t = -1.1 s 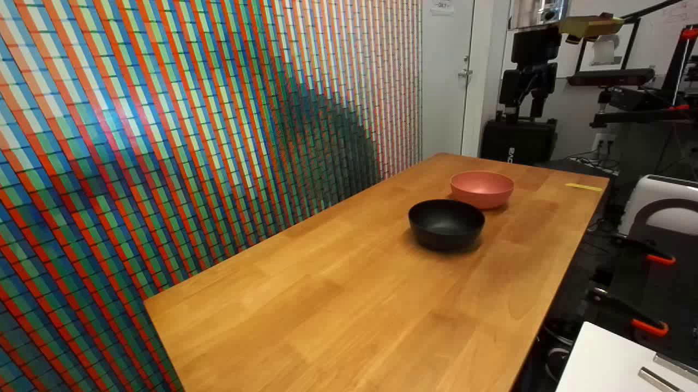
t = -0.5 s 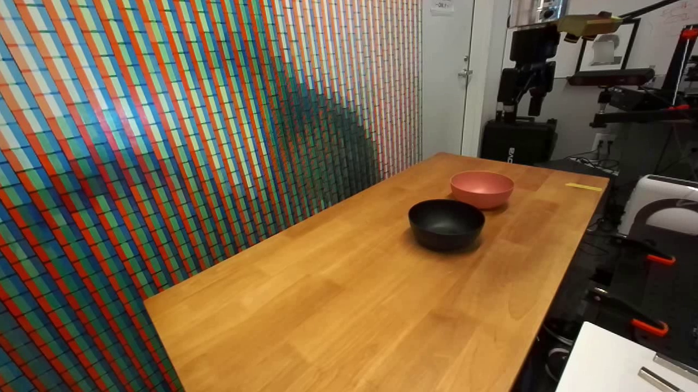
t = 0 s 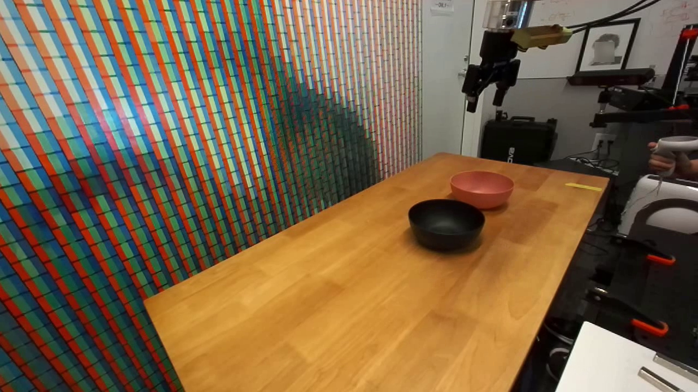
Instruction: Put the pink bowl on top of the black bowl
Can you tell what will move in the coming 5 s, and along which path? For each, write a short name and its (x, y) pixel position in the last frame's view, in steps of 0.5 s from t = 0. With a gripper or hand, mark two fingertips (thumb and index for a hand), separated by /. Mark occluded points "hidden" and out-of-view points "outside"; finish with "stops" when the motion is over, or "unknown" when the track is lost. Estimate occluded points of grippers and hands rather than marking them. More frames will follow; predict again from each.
pink bowl: (482, 189) (482, 189) (482, 189) (482, 189) (483, 189) (486, 185) (487, 169) (472, 159) (462, 170) (457, 186) (453, 203)
human hand: (651, 145)/(650, 160) (641, 186)/(643, 200) (655, 201)/(660, 216) (658, 205)/(662, 218) (658, 206)/(664, 220) (666, 184)/(671, 198) (679, 155)/(684, 169) outside outside outside outside
gripper: (496, 107)/(472, 113) (472, 143)/(449, 152) (464, 177)/(441, 189) (469, 185)/(448, 198) (467, 197)/(458, 203) (465, 198)/(464, 199) (465, 175)/(463, 176) (448, 161)/(446, 161) (442, 175)/(440, 176) (442, 195)/(441, 196) (441, 205)/(441, 206)

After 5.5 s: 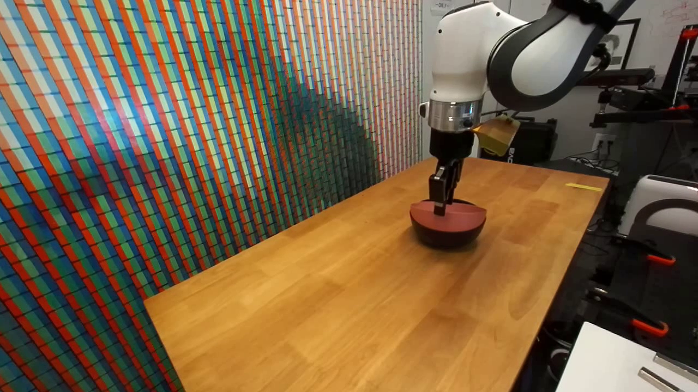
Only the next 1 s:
gripper: (446, 204)/(439, 214) (453, 191)/(439, 210) (472, 155)/(452, 164)

